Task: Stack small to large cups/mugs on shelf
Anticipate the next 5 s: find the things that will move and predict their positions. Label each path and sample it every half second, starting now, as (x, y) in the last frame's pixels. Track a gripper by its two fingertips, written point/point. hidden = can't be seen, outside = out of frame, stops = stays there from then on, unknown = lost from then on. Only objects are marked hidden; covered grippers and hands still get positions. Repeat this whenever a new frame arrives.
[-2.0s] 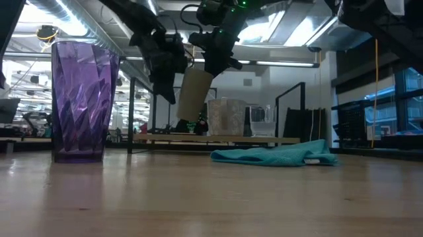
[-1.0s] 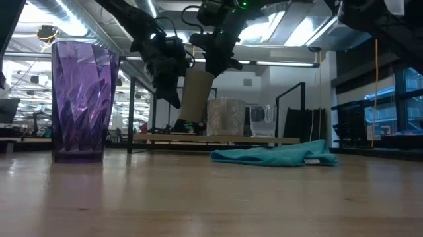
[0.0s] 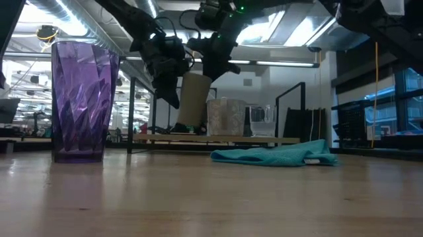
tan cup: (194, 99) (192, 101) (191, 105) (190, 107) stops
robot's left gripper: (179, 108)/(179, 108) (172, 115)/(172, 115) (173, 118)/(173, 118) (176, 115)/(176, 115) (176, 114)/(176, 114) (174, 116)/(174, 116) (172, 100)/(172, 100) (155, 64)/(155, 64) (123, 48)/(123, 47) (100, 46)/(100, 42) (77, 39)/(75, 34)
robot's right gripper: (203, 86)/(204, 86) (201, 88)/(202, 88) (200, 92)/(201, 92) (199, 92)/(200, 93) (196, 90)/(198, 92) (194, 88)/(199, 91) (195, 83)/(200, 86) stops

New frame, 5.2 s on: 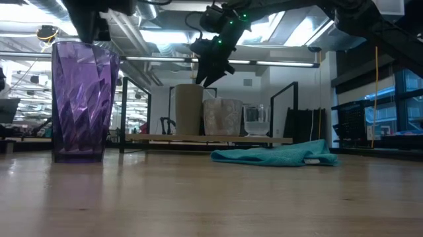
purple faceted tumbler: (83, 101) (83, 101) (81, 102) (80, 102) (80, 102) (80, 102) (80, 102) (79, 102) (95, 90) (123, 69) (148, 53)
robot's left gripper: (86, 48)/(84, 43) (86, 61)/(84, 56) (92, 69)/(91, 66) (89, 63)/(89, 63) (101, 48)/(101, 48) (99, 50)/(95, 45) (92, 65)/(86, 59) (90, 82)/(85, 77) (97, 77)/(96, 77) (119, 35)/(119, 35) (150, 35)/(150, 35)
robot's right gripper: (197, 83)/(204, 86) (199, 85)/(206, 87) (199, 85)/(205, 87) (199, 85)/(206, 87) (204, 88)/(210, 90) (203, 88)/(210, 91) (203, 88)/(210, 90) (204, 88)/(210, 90) (204, 88)/(210, 90) (214, 92)/(220, 95) (213, 91)/(219, 93)

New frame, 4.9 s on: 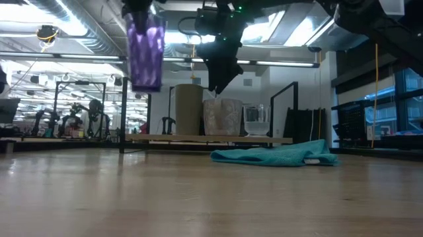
purple faceted tumbler: (146, 52) (153, 56) (161, 74) (159, 85) (161, 92) (156, 97) (158, 99) stops
robot's left gripper: (144, 37)/(144, 37) (151, 40)/(151, 40) (159, 56)/(160, 56) (159, 69)/(159, 68) (161, 75)/(161, 75) (154, 79)/(154, 79) (154, 84)/(154, 84) (156, 85)/(156, 85) (156, 85)/(157, 84) (155, 77)/(156, 77) (159, 27)/(160, 26)
robot's right gripper: (211, 91)/(217, 93) (212, 90)/(219, 91) (210, 65)/(218, 65) (219, 55)/(228, 55) (224, 47)/(233, 48) (226, 49)/(235, 50) (226, 49)/(235, 50) (226, 49)/(234, 50) (226, 49)/(234, 50) (226, 49)/(234, 50) (220, 45)/(227, 49)

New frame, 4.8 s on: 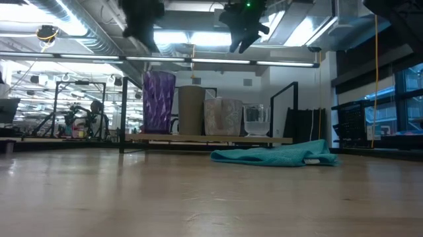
robot's left gripper: (154, 54)/(155, 53) outside outside outside outside outside outside outside outside (100, 7)/(100, 4) (99, 25)/(99, 23)
robot's right gripper: (231, 52)/(239, 53) outside/(190, 8) outside outside outside outside outside outside/(296, 1) (327, 2)/(318, 20) (335, 18)/(325, 36) (334, 26)/(326, 42)

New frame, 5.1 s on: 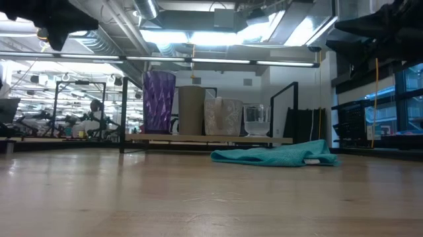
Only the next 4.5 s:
robot's left gripper: (99, 26)/(99, 24) (103, 39)/(102, 36) (102, 51)/(101, 49) stops
robot's right gripper: (334, 27)/(326, 43) (342, 14)/(330, 33) (338, 18)/(328, 37) (335, 29)/(326, 46) (334, 36)/(325, 51) stops

